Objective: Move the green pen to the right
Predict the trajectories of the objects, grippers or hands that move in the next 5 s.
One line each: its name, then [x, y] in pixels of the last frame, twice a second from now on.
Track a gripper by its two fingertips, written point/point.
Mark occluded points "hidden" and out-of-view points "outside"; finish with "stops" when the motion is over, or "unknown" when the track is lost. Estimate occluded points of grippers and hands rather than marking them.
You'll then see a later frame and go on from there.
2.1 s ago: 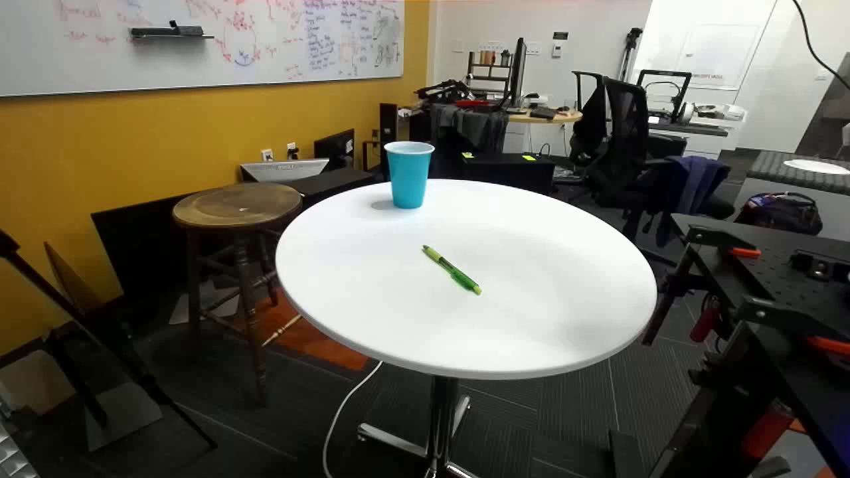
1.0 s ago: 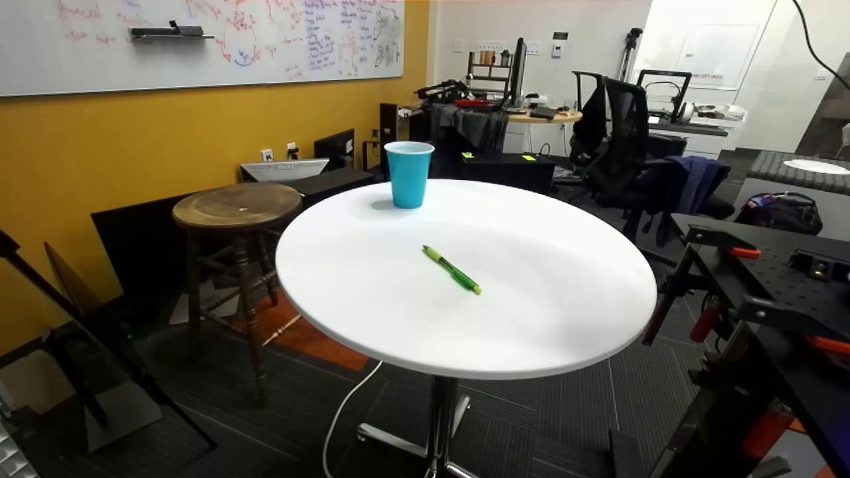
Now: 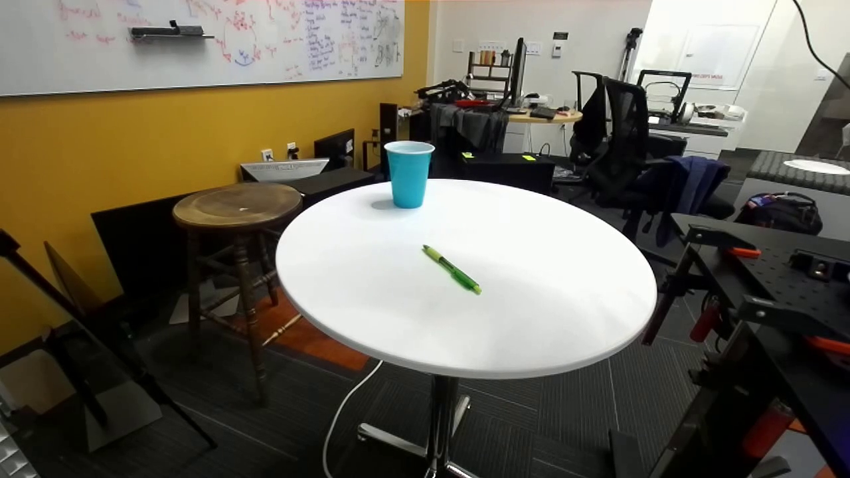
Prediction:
gripper: outside [612, 12]/outside [611, 16]/outside [566, 62]/[522, 47] [544, 131]/[497, 128] [518, 175]/[469, 180] [477, 202]/[428, 207] [468, 224]/[420, 233] [457, 233]/[410, 243] [450, 242]/[403, 252] [440, 254]/[413, 260]

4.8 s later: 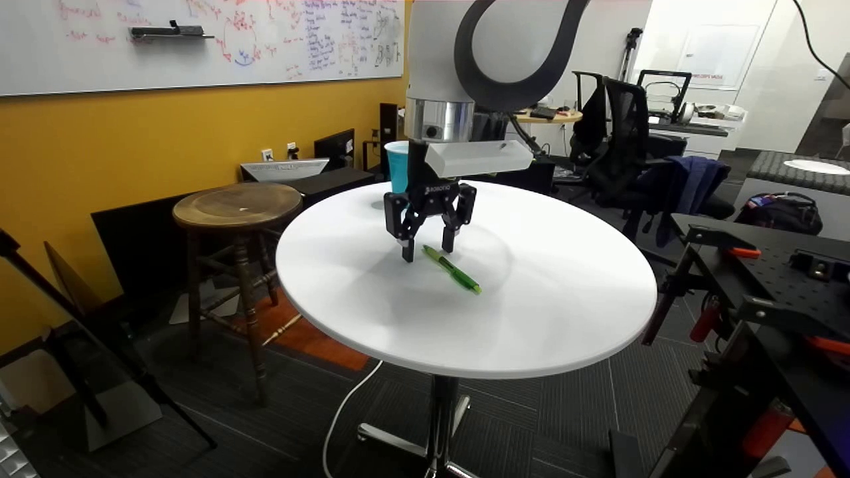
green pen: [452, 270] [447, 272] [460, 251] [474, 227] [499, 200] [514, 180] [499, 184] [491, 198] [488, 215] [486, 222] [486, 222]
gripper: [446, 250]/[409, 259] [430, 255]/[419, 257] [426, 254]/[420, 256] [445, 222]/[439, 223] [491, 185]/[484, 184] [518, 173]/[512, 172] [509, 179]/[504, 177] [500, 200]/[495, 199] [509, 205]/[484, 197] [518, 182]/[474, 169] [528, 143]/[477, 126]

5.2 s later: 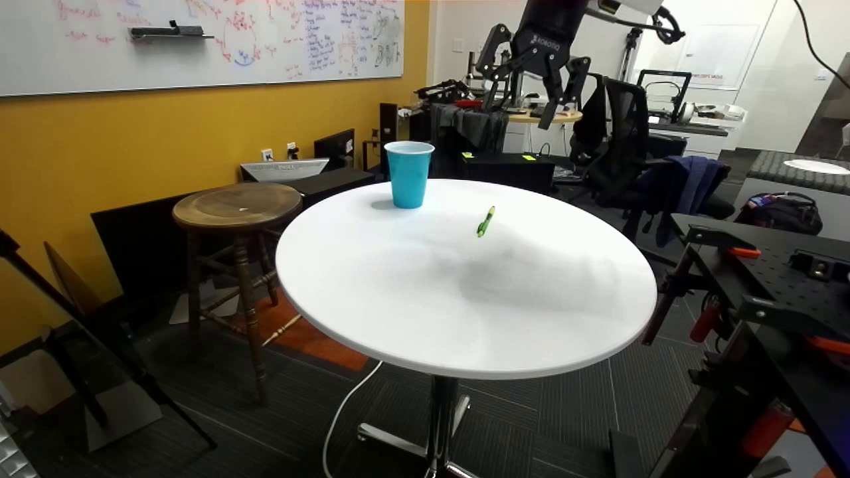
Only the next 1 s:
gripper: [540, 129]/[488, 111] [590, 108]/[547, 94] [636, 93]/[614, 96]

